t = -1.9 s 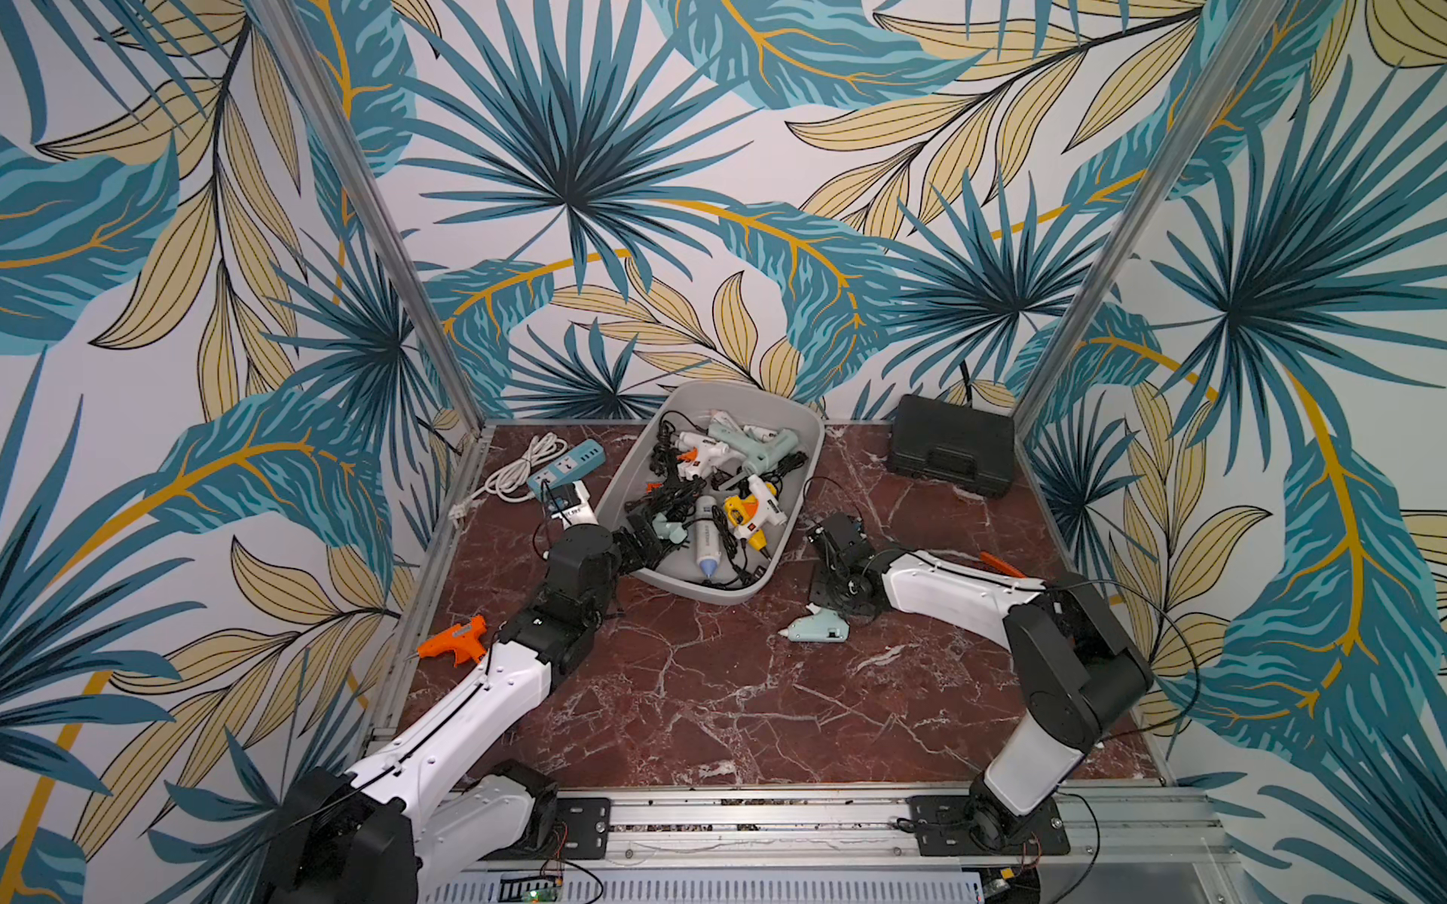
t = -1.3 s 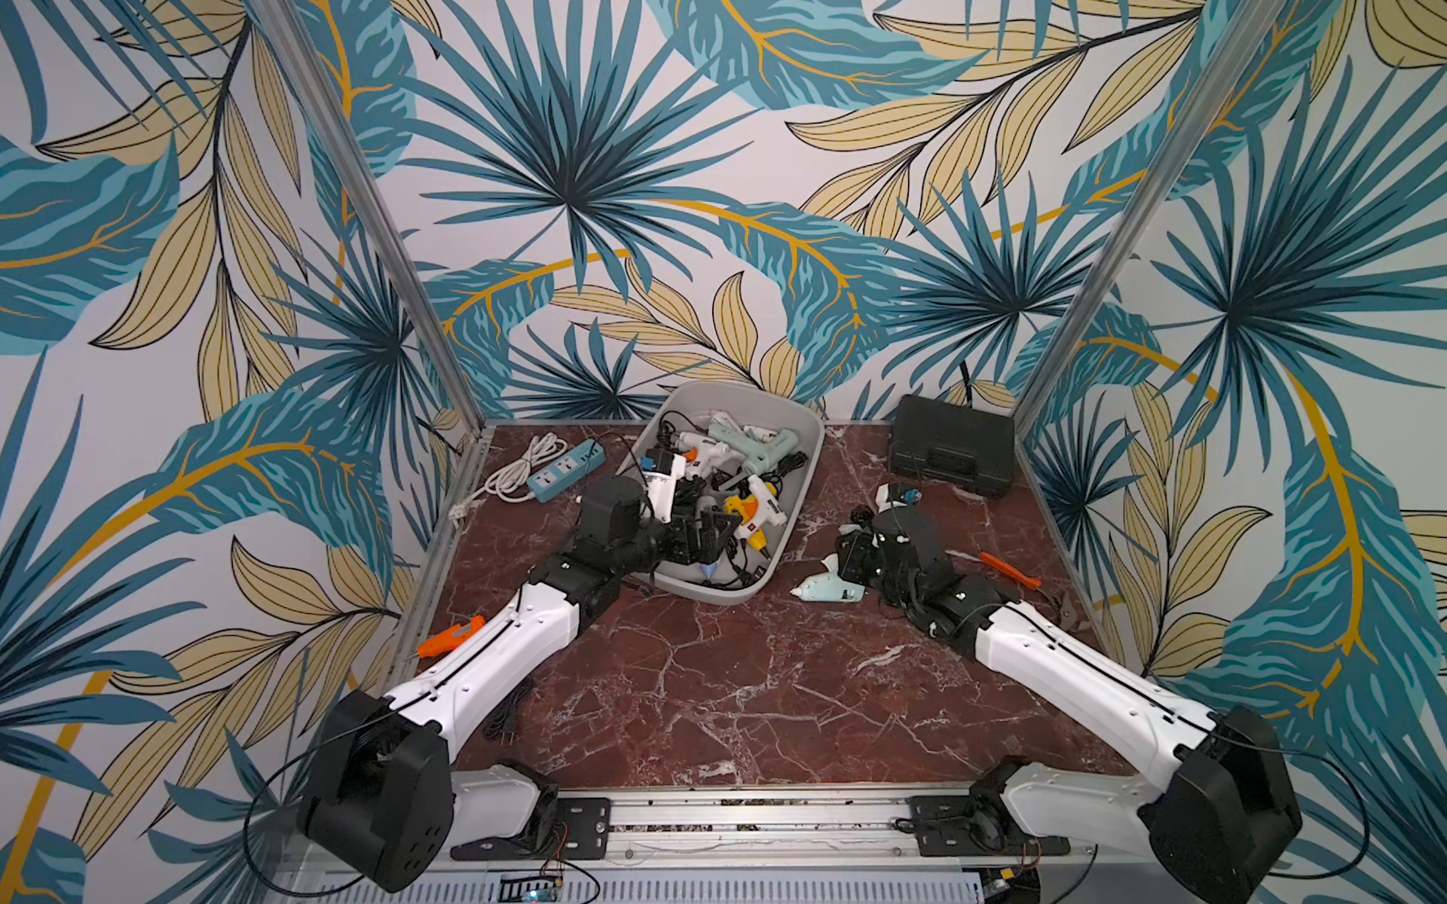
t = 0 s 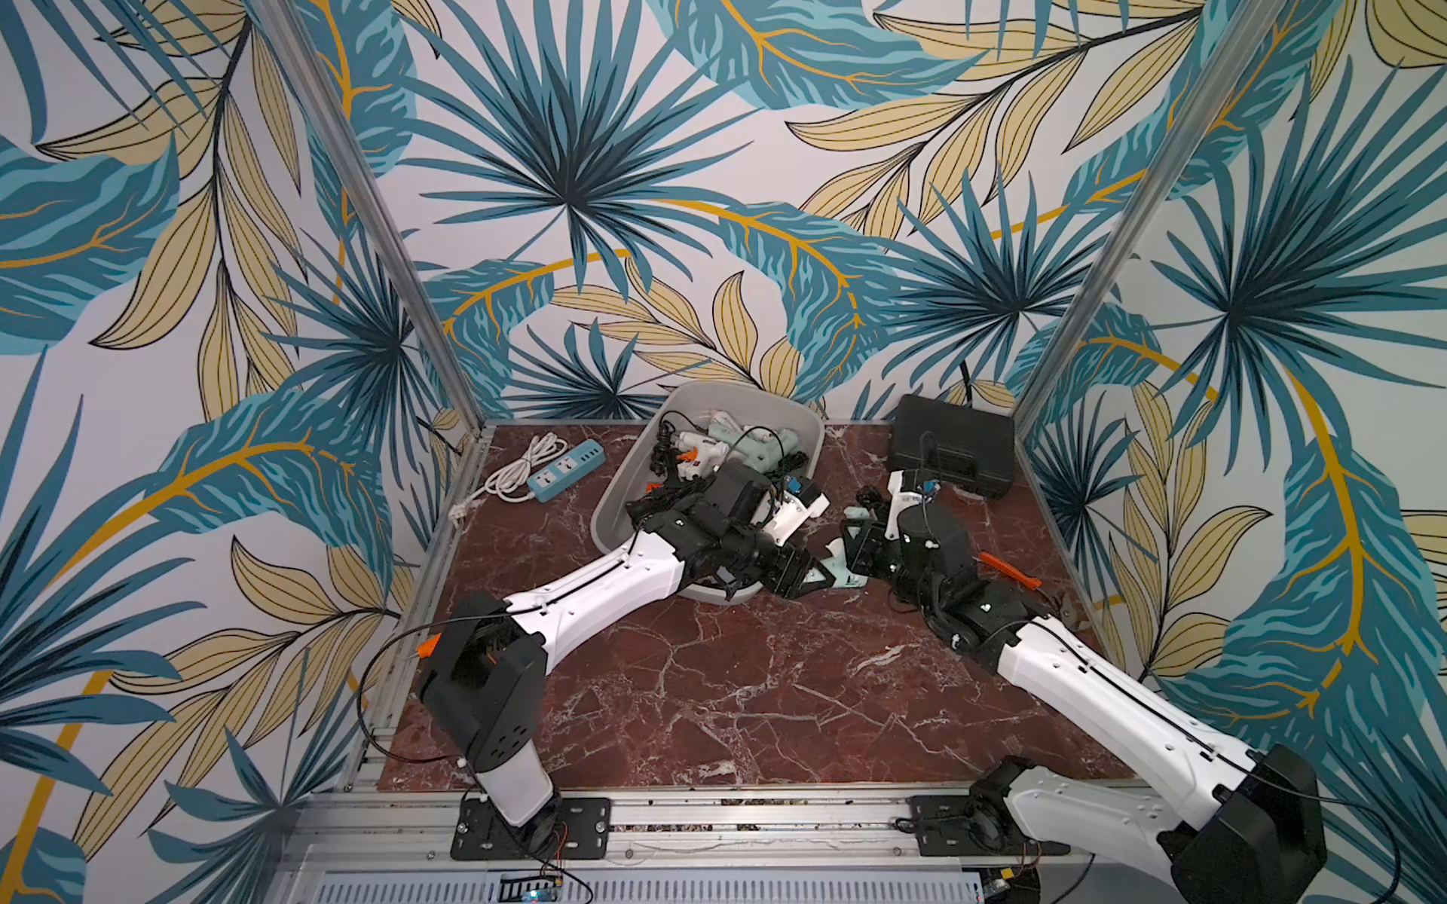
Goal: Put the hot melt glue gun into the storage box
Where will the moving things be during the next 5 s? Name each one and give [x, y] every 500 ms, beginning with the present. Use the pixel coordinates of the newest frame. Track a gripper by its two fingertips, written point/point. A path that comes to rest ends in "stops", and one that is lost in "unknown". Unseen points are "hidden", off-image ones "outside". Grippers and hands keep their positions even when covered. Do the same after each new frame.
mint green glue gun: [837, 567] [834, 560] [762, 479] [733, 471] [717, 505] [718, 518] hidden hidden hidden hidden hidden
robot's left gripper: [813, 566]/[834, 583] [818, 568]/[829, 576] [742, 505]/[757, 514] [673, 510]/[686, 521] [673, 533]/[681, 547] [680, 543]/[693, 566] [704, 544]/[727, 567] [679, 535]/[696, 541] [673, 554]/[684, 557] [700, 566]/[706, 568] [699, 557]/[711, 559]

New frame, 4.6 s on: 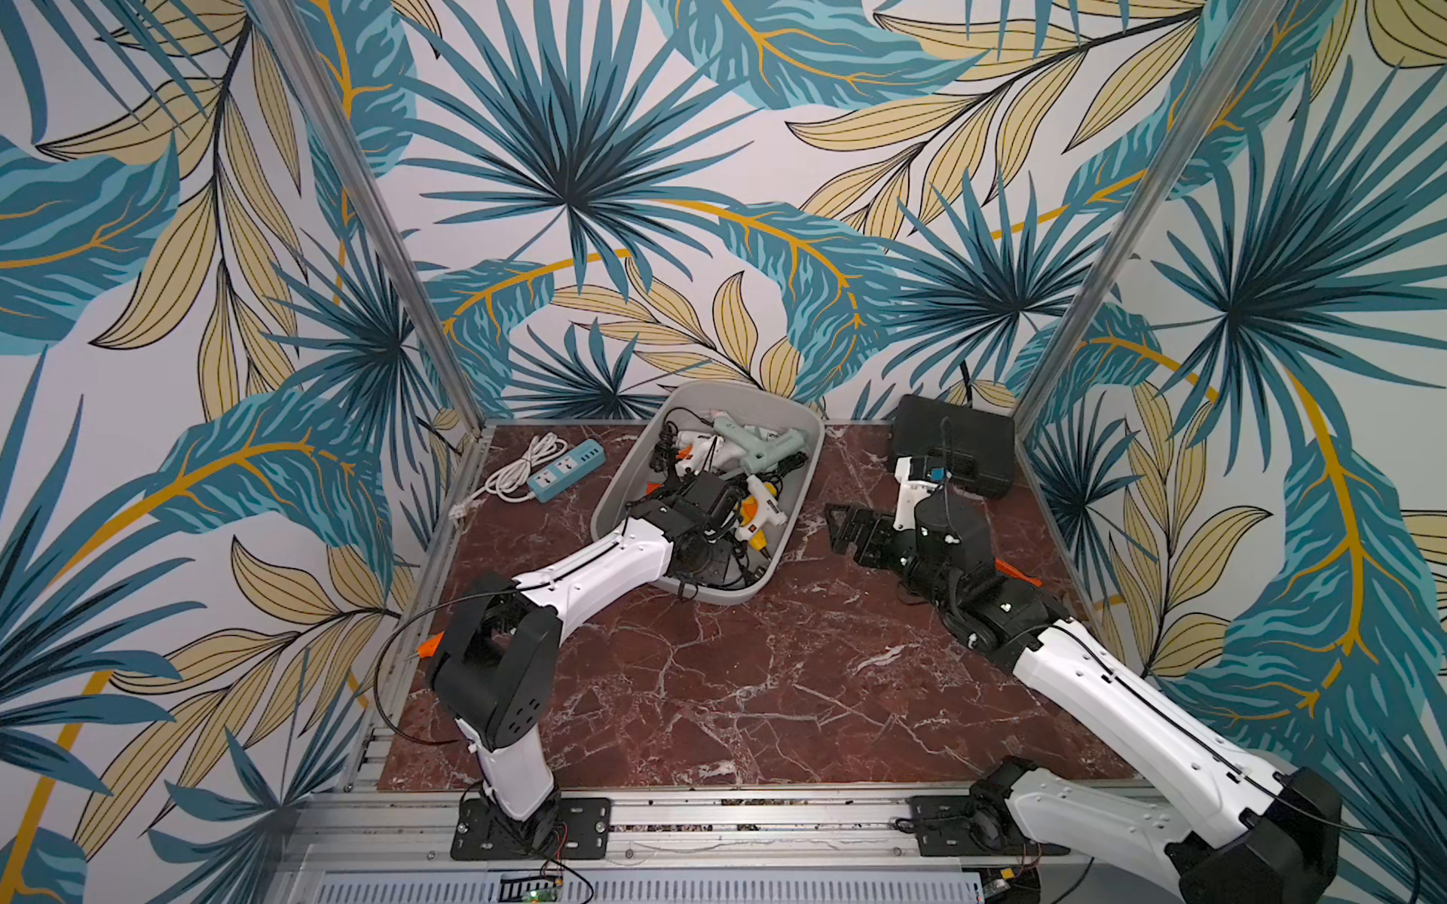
orange glue gun: [457, 642] [457, 642] [457, 642] [460, 646] [463, 651] [464, 651] [469, 649] [477, 638] [481, 620] [497, 550] [553, 463]
robot's left gripper: [701, 565]/[708, 566] [696, 557]/[709, 559] [593, 541]/[621, 534] [477, 636]/[535, 596] [445, 648]/[498, 602] [461, 665]/[501, 614] [475, 672]/[501, 632] [482, 651]/[490, 638] [485, 632]/[495, 619] [501, 575]/[512, 564] [557, 456]/[571, 450]
robot's right gripper: [827, 507]/[879, 517] [828, 507]/[880, 517] [841, 515]/[896, 522] [840, 529]/[898, 534] [849, 526]/[909, 530] [847, 516]/[907, 521] [844, 515]/[903, 520] [846, 514]/[905, 519] [852, 512]/[911, 519] [861, 514]/[920, 523] [864, 517]/[924, 527]

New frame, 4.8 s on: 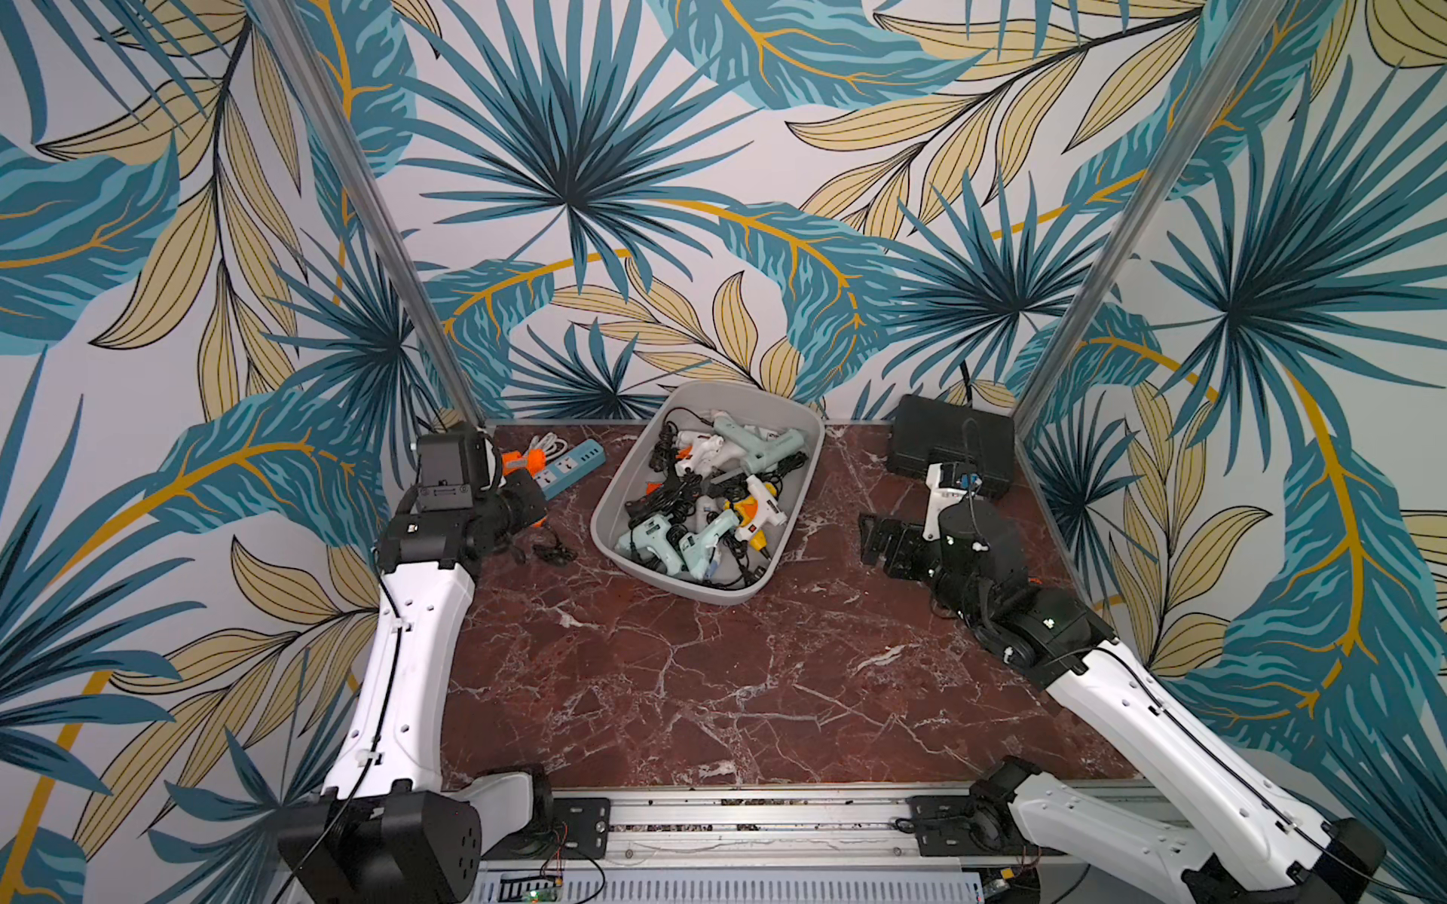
orange glue gun: [518, 470] [623, 449] [714, 449] [725, 470] stops
robot's left gripper: [528, 500]/[542, 493] [635, 422]/[649, 420] [704, 459]/[716, 462] [716, 485]/[727, 490] [711, 487]/[728, 494] [672, 441]/[725, 456] [509, 505]/[578, 490] [472, 574]/[535, 545] [476, 572]/[538, 547] [500, 555]/[559, 540] [520, 547]/[577, 538]
robot's right gripper: [862, 516]/[922, 525] [868, 517]/[928, 528] [869, 517]/[929, 528] [869, 517]/[929, 529] [870, 518]/[930, 529] [883, 520]/[948, 531] [914, 530]/[984, 541] [928, 555]/[996, 564] [940, 554]/[1005, 566] [934, 547]/[996, 557] [914, 546]/[972, 550]

